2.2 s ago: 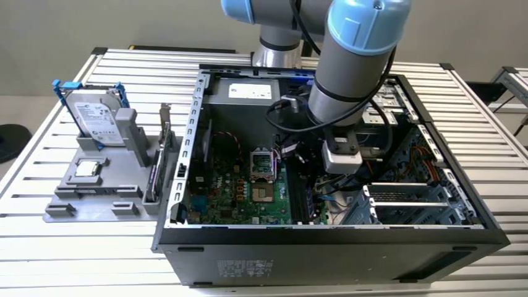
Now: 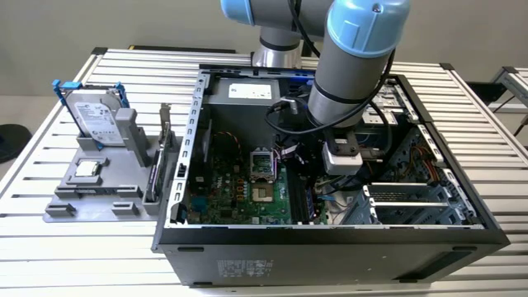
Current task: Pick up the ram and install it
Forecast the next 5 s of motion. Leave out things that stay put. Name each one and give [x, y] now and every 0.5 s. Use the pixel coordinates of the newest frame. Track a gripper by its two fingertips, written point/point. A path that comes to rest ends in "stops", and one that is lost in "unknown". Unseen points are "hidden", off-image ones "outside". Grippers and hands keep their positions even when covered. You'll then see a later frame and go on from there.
gripper: [308, 184]/[308, 184] [308, 185]/[308, 185] [308, 185]/[308, 185] [307, 185]/[307, 185] [307, 185]/[307, 185] [307, 185]/[307, 185] [286, 181]/[330, 181] [287, 179]/[331, 179] [288, 175]/[333, 175] [307, 176]/[313, 177] [310, 177]/[310, 177]

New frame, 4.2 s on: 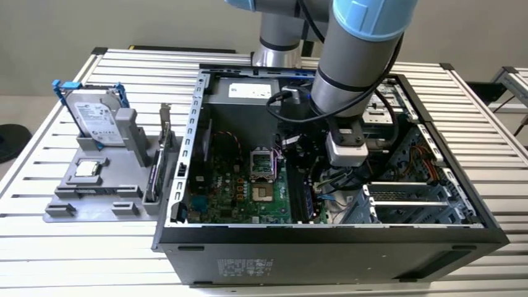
gripper: [288, 173]/[334, 174] [310, 177]/[310, 177] stops

